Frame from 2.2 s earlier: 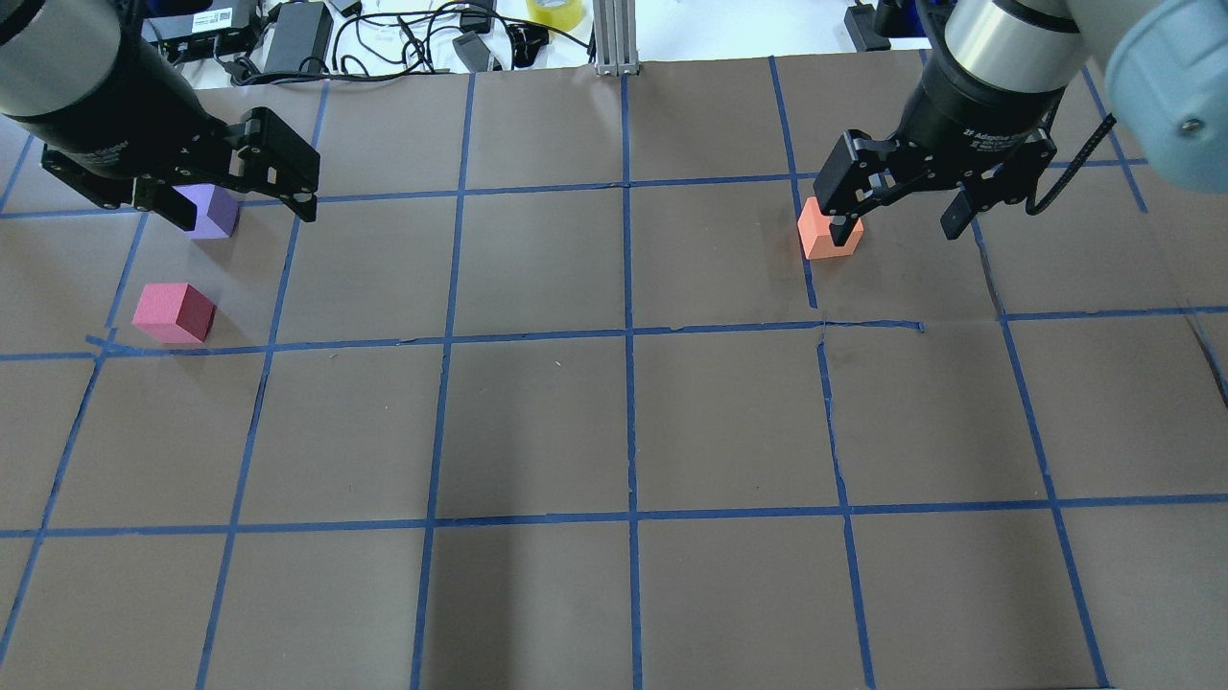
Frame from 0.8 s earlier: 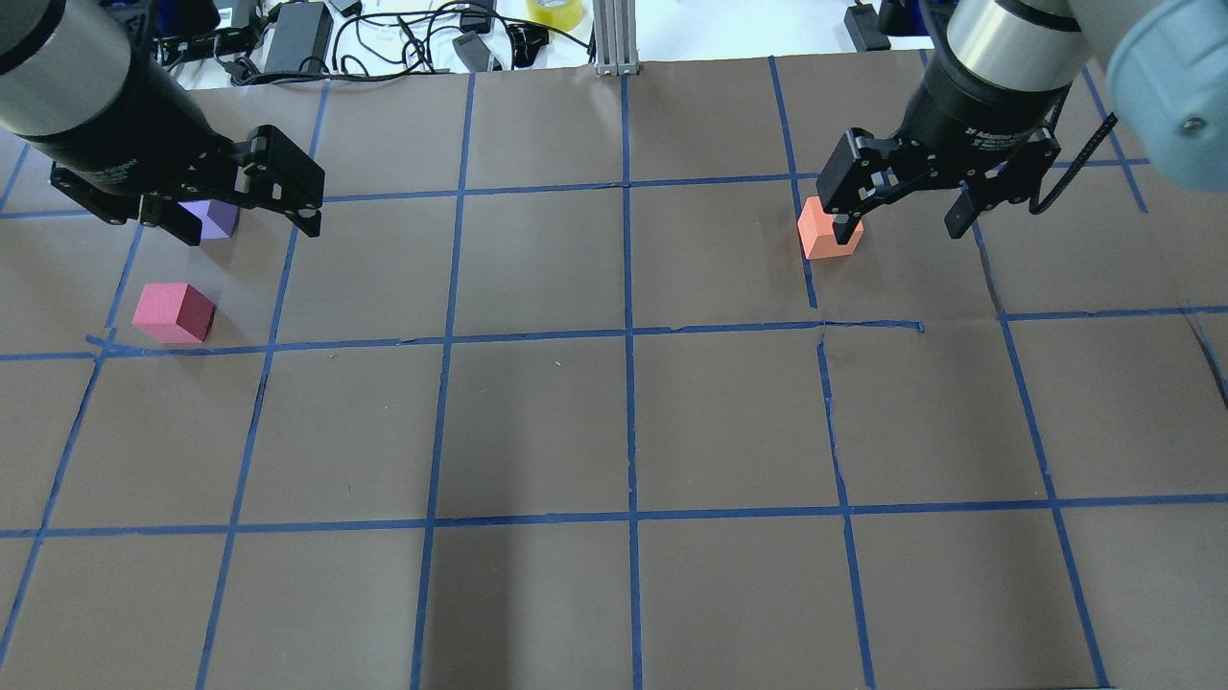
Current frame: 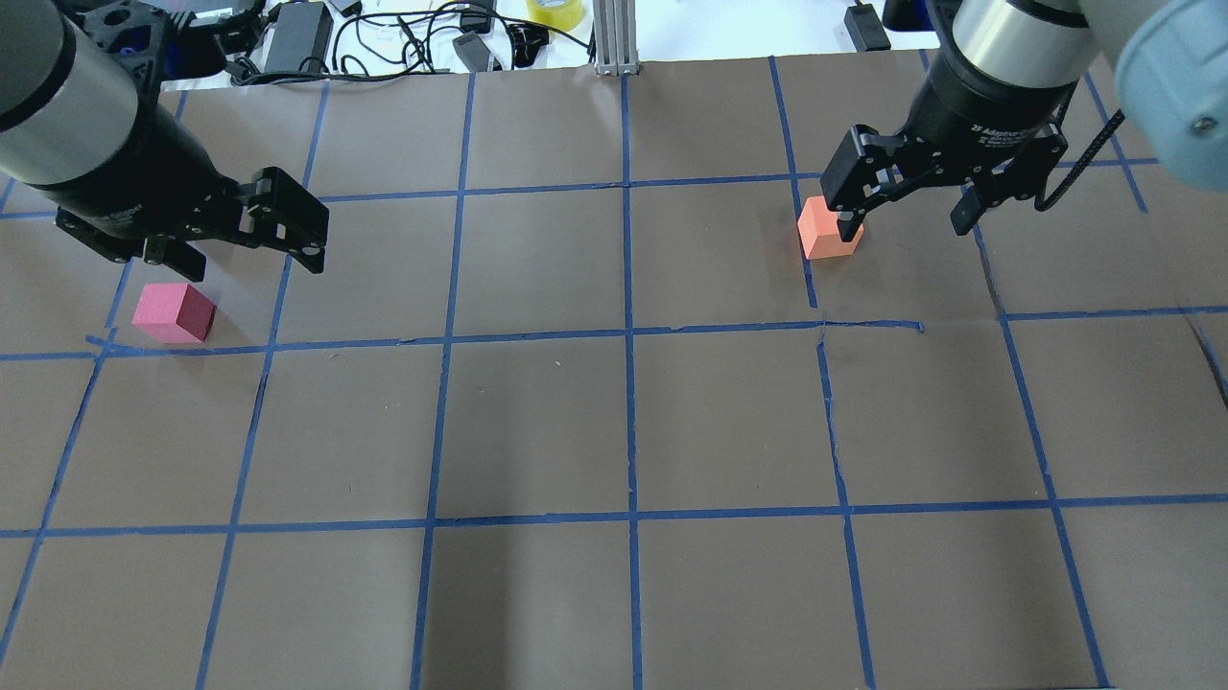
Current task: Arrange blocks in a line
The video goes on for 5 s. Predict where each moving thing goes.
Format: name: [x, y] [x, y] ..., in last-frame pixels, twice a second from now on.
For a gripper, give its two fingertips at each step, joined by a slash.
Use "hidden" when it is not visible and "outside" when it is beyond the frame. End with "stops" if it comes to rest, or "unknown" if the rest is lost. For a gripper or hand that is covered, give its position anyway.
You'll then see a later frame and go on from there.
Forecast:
orange block: [829, 226] [829, 226] [829, 226] [829, 226] [829, 226] [829, 226] [829, 226] [832, 226] [835, 223] [794, 205] [706, 192]
robot's left gripper: [209, 270]/[316, 261] [213, 297]/[320, 288] [217, 316]/[324, 307] [218, 323]/[324, 315] [221, 349]/[327, 341] [223, 378]/[329, 370] [228, 404]/[333, 396] [231, 420]/[337, 413] [237, 440]/[341, 434] [241, 459]/[345, 453] [243, 458]/[346, 451]
robot's right gripper: [848, 231]/[952, 226] [846, 234]/[948, 228] [832, 209]/[921, 199] [835, 195]/[911, 178] [824, 197]/[890, 180] [817, 199]/[881, 182] [810, 204]/[871, 188] [805, 216]/[865, 201] [813, 222]/[855, 213] [782, 191]/[822, 188] [689, 181]/[730, 182]

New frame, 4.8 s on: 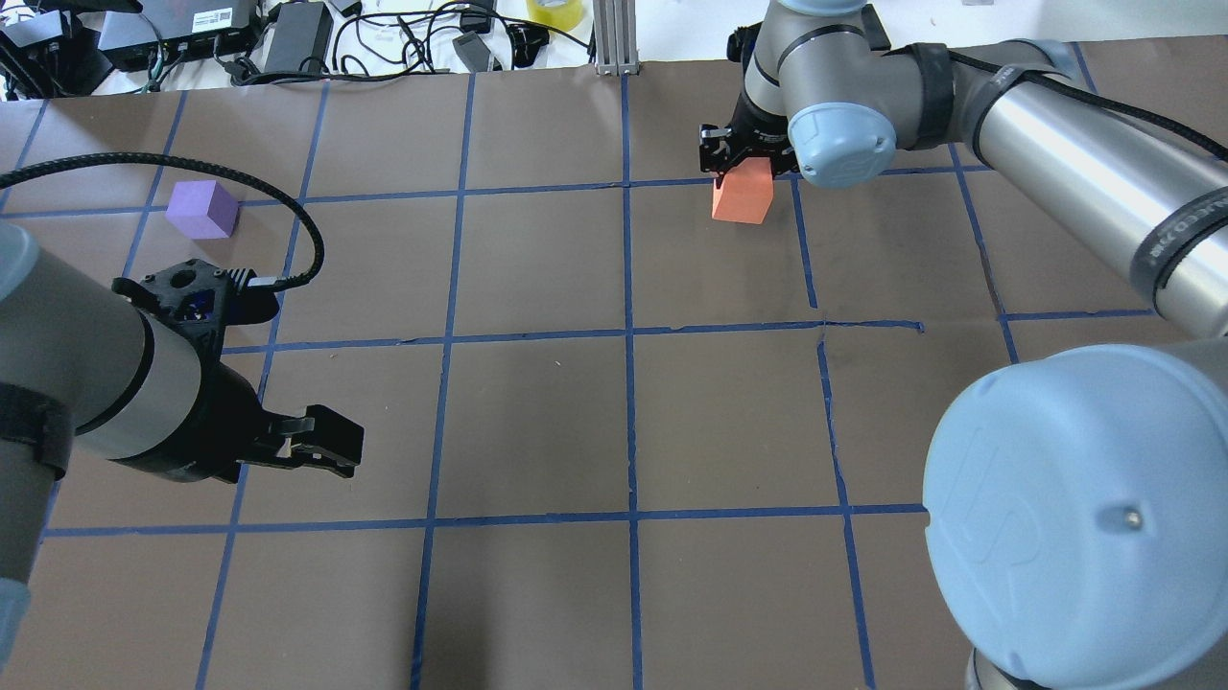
orange block: [743, 190] [656, 198] [605, 210] [590, 220] [581, 226] stops
robot's left gripper: [244, 468]/[348, 461] [222, 402]/[329, 395] [203, 299]/[310, 292] [198, 222]/[304, 215] [225, 176]/[324, 170] [303, 174]/[384, 164] [405, 180]/[471, 155] [482, 187]/[545, 179] [518, 217]/[570, 178] [543, 234]/[582, 185] [550, 240]/[587, 194]
robot's right gripper: [722, 179]/[763, 180] [636, 187]/[677, 187] [579, 203]/[618, 204] [563, 208]/[618, 209] [549, 202]/[615, 204] [632, 142]/[706, 144] [721, 160]/[804, 158] [767, 163]/[856, 159] [801, 144]/[897, 140] [817, 155]/[916, 150] [820, 169]/[921, 162]

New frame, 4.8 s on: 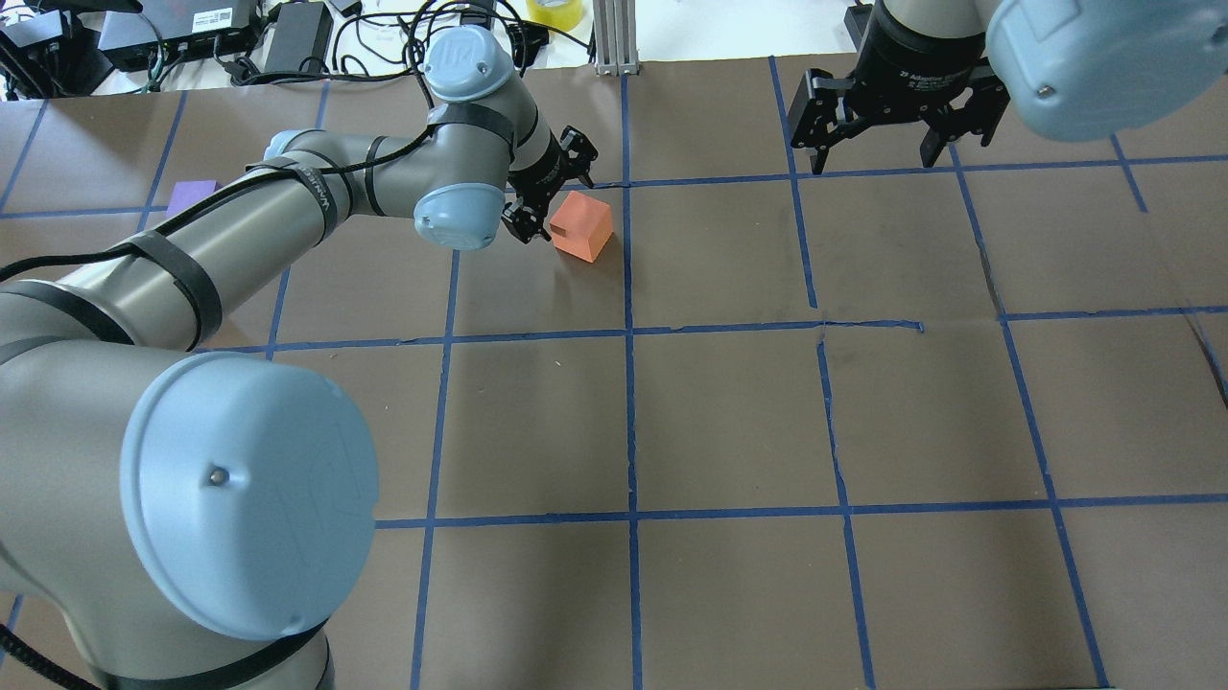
orange block: [581, 226] [566, 214] [546, 201] [434, 187] [303, 203] [210, 215] [173, 219] [176, 232] [176, 245] [172, 242] [176, 251]
robot's left gripper: [547, 235]/[585, 186] [559, 241]/[586, 209] [523, 203]/[549, 181] [417, 180]/[448, 165] [302, 194]/[339, 191] [201, 211]/[235, 212] [175, 208]/[207, 211] [181, 225]/[211, 226] [185, 240]/[215, 239] [174, 232]/[205, 230] [188, 251]/[218, 248]
robot's right gripper: [821, 164]/[922, 158] [823, 183]/[920, 173] [826, 195]/[926, 183] [833, 202]/[934, 192] [822, 202]/[922, 196] stops

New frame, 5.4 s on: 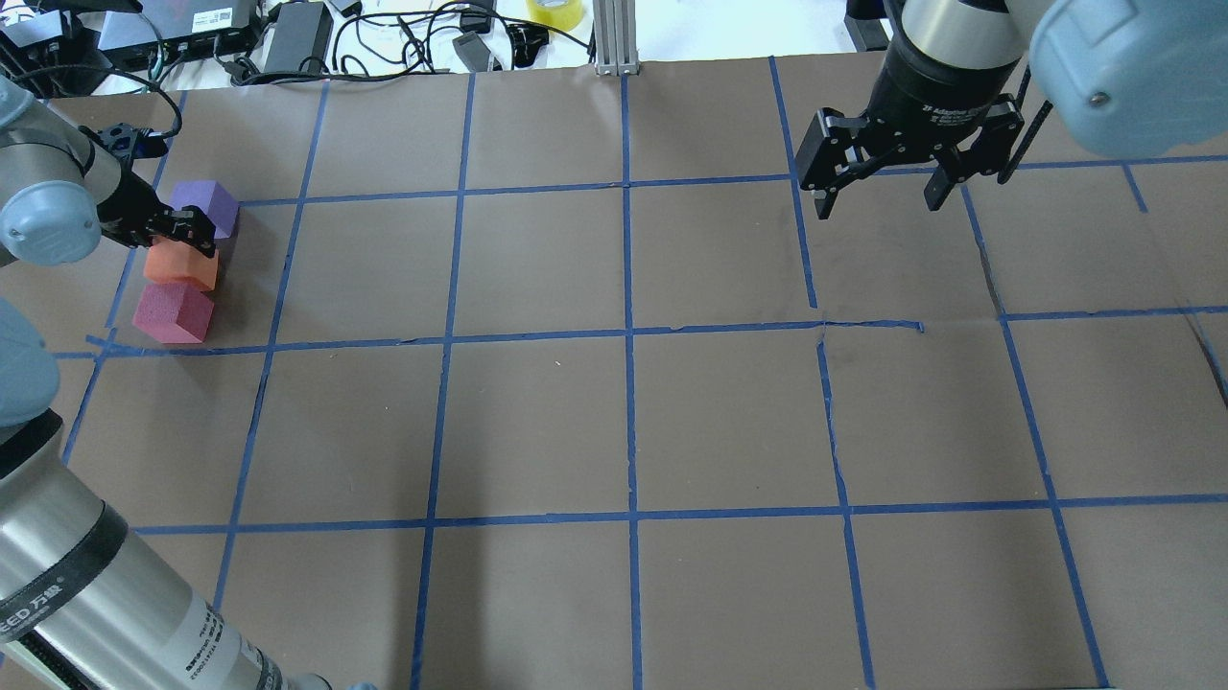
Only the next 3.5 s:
robot's left gripper: [183, 254]/[214, 252] [177, 255]/[208, 255] [188, 254]/[218, 253] [191, 255]/[221, 254] [186, 258]/[224, 257] [163, 249]/[219, 248] [117, 227]/[181, 222] [211, 181]/[299, 173]

